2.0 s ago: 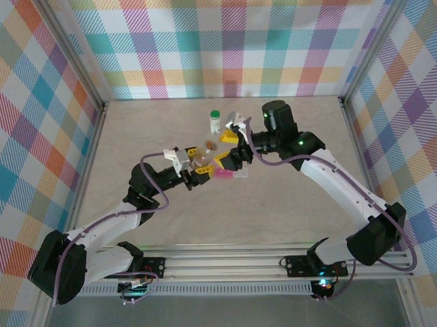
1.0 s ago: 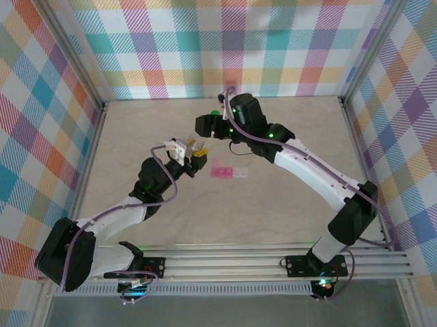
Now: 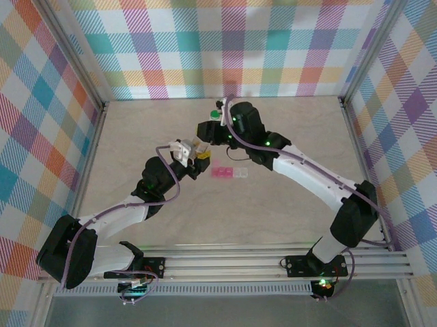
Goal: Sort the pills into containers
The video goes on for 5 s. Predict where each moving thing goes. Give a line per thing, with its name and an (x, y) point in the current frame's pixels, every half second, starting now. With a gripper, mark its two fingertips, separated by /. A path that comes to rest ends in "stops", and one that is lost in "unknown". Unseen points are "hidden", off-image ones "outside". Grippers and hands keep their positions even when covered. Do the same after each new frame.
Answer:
clear pill bottle: (199, 146) (200, 146) (201, 146) (202, 146) (197, 145) (195, 144) (197, 146) (202, 152) (207, 159) (210, 160) (213, 161)
gold bottle cap: hidden hidden hidden (209, 137) hidden hidden hidden hidden (216, 150) (220, 152) (223, 154)
robot's left gripper: (199, 143)/(209, 151) (210, 151)/(216, 162) (209, 151)/(216, 163) (203, 145)/(212, 156) (195, 140)/(206, 148) (194, 140)/(205, 147) (195, 140)/(205, 147) (203, 144)/(212, 153) (215, 154)/(219, 167) (218, 159)/(220, 173) (219, 161)/(221, 175)
robot's right gripper: (196, 129)/(203, 129) (206, 147)/(208, 141) (207, 156)/(210, 142) (211, 152)/(220, 135) (199, 118)/(216, 115) (191, 127)/(206, 126) (191, 128)/(201, 127) (200, 135)/(206, 133) (211, 156)/(212, 148) (216, 165)/(214, 156) (218, 168)/(215, 156)

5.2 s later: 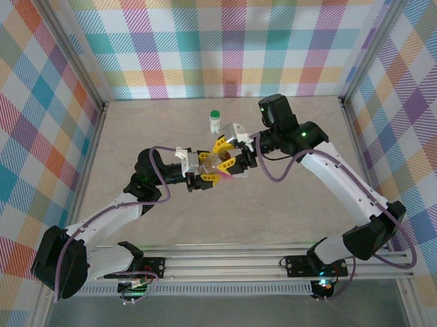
clear pill bottle: (214, 161) (214, 159) (209, 154) (204, 146) (203, 145) (204, 146) (205, 147) (204, 146) (201, 164) (201, 172) (204, 170)
robot's left gripper: (218, 160)/(221, 174) (218, 158)/(221, 171) (214, 152)/(219, 164) (206, 142)/(214, 151) (203, 141)/(213, 150) (204, 142)/(213, 151) (204, 143)/(213, 152) (202, 148)/(211, 157) (199, 164)/(208, 172) (196, 174)/(205, 182) (199, 176)/(208, 183)
robot's right gripper: (218, 168)/(214, 154) (217, 167)/(213, 144) (212, 145)/(218, 121) (209, 122)/(229, 120) (201, 130)/(219, 128) (204, 128)/(215, 127) (206, 129)/(213, 128) (240, 122)/(246, 122) (244, 151)/(250, 149) (242, 162)/(248, 160) (241, 164)/(247, 162)

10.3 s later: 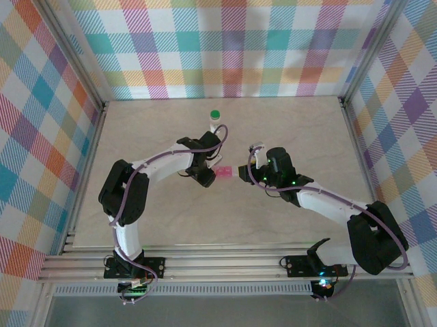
clear pill bottle: hidden hidden hidden (206, 169) (204, 155) (206, 145) (209, 148) (211, 154) (212, 160) (211, 159) (212, 156)
robot's left gripper: (198, 175)/(207, 182) (198, 177)/(206, 184) (197, 180)/(206, 186) (198, 177)/(208, 184) (199, 151)/(208, 161) (208, 140)/(218, 150) (212, 144)/(221, 154) (216, 152)/(224, 163) (216, 158)/(223, 169) (212, 156)/(220, 167) (212, 152)/(221, 163)
robot's right gripper: (239, 168)/(244, 166) (238, 168)/(244, 166) (238, 169)/(243, 167) (235, 168)/(240, 166) (229, 134)/(233, 131) (213, 127)/(216, 124) (207, 134)/(210, 131) (210, 151)/(211, 145) (210, 157)/(211, 151) (209, 148)/(213, 147) (210, 141)/(217, 142)

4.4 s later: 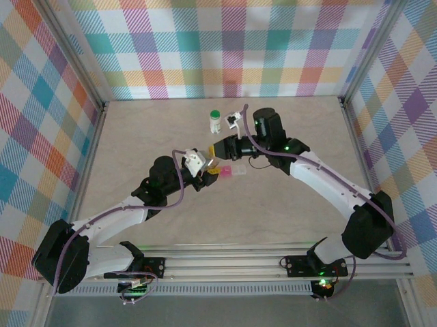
clear pill bottle: (211, 160) (212, 156) (214, 158) (218, 160) (217, 157) (216, 153) (215, 150) (214, 152) (214, 153) (215, 153) (217, 153)
robot's right gripper: (209, 151)/(213, 149) (210, 141)/(216, 142) (210, 141)/(219, 142) (210, 141)/(223, 142) (207, 134)/(223, 135) (218, 117)/(234, 117) (221, 141)/(233, 129) (216, 144)/(227, 134) (214, 141)/(226, 133) (210, 133)/(224, 130) (209, 119)/(225, 117)

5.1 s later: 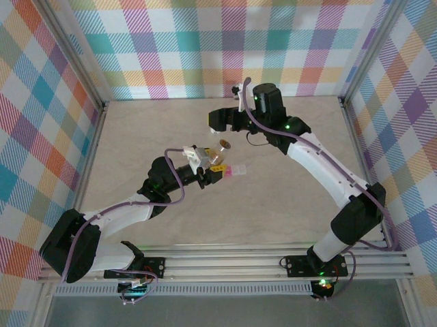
clear pill bottle: (218, 153) (217, 158) (217, 161) (218, 163) (218, 164) (220, 164) (222, 164) (222, 164) (221, 168) (221, 174) (221, 175)
gold bottle cap: (225, 144) (226, 148) (227, 152) (228, 153) hidden hidden (232, 155) (232, 155) (231, 161) (232, 168) (233, 169)
robot's left gripper: (220, 154)/(226, 165) (220, 155)/(226, 166) (222, 161)/(227, 173) (222, 160)/(227, 172) (219, 159)/(225, 171) (214, 156)/(222, 167) (222, 162)/(228, 174) (222, 162)/(228, 175) (220, 166)/(225, 179) (221, 171)/(225, 185) (222, 173)/(225, 187)
robot's right gripper: (208, 118)/(225, 115) (218, 141)/(227, 128) (222, 160)/(224, 149) (222, 156)/(223, 155) (223, 149)/(224, 149) (219, 143)/(224, 144) (222, 133)/(232, 135) (230, 125)/(243, 120) (235, 165)/(234, 146) (235, 179)/(229, 160) (234, 177)/(230, 169)

